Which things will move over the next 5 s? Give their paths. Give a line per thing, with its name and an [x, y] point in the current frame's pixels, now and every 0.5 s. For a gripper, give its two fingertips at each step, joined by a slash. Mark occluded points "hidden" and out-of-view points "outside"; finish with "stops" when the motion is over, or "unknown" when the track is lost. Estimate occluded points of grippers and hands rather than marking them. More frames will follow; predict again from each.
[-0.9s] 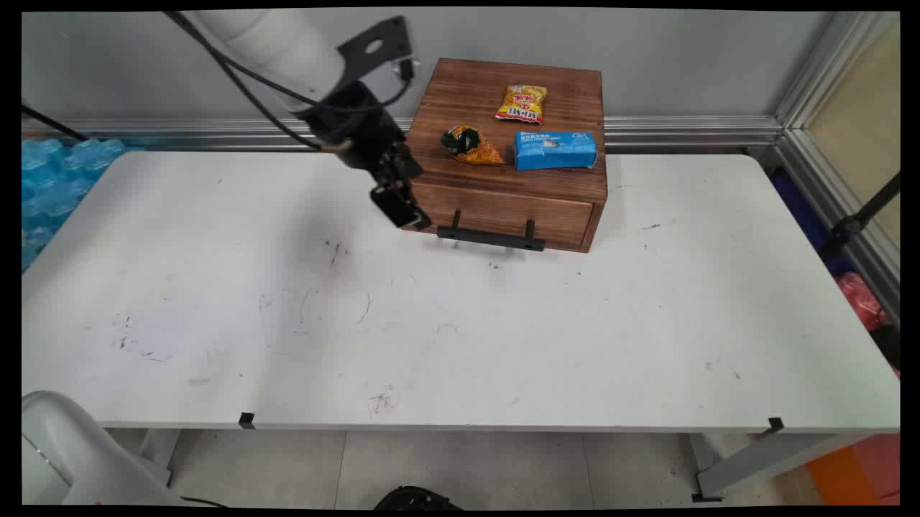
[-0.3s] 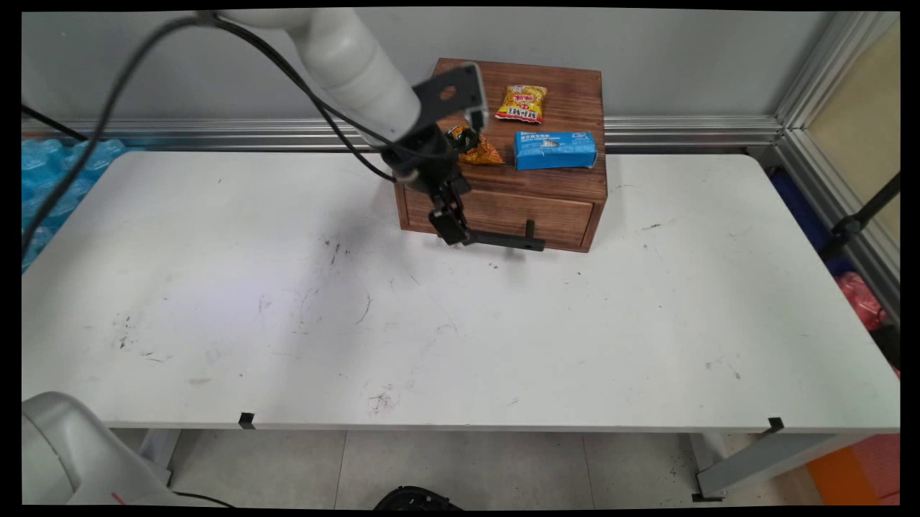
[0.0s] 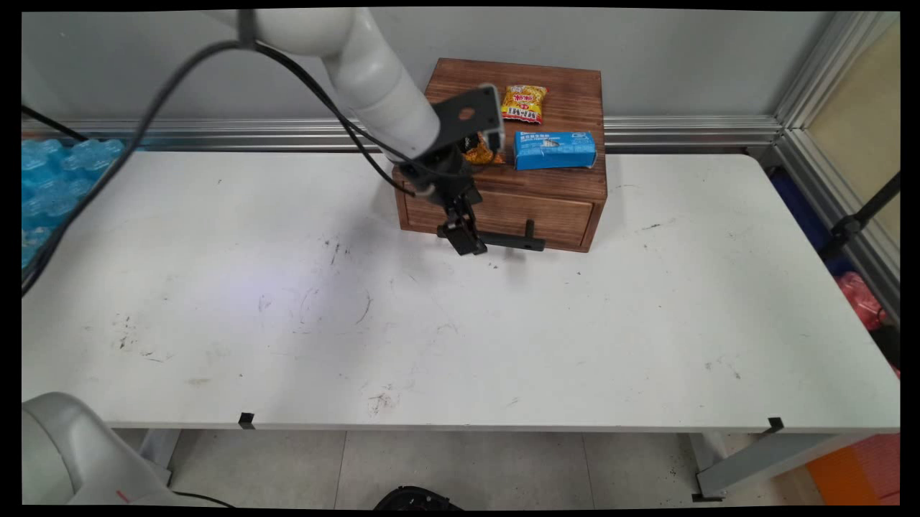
wooden drawer with black handle: [496, 218] [496, 218] [496, 218] [496, 219] [495, 224] [493, 234] [490, 244] [487, 256] [485, 268] [482, 279] [480, 286]
black robot gripper: [476, 254]/[482, 231] [487, 270]/[489, 234] [486, 286]/[487, 238] [485, 295]/[487, 241] [482, 308]/[485, 250] [474, 329]/[480, 269] [469, 352]/[476, 289] [464, 387]/[472, 316] [459, 423]/[468, 345] [453, 453]/[465, 370] [449, 467]/[462, 385]

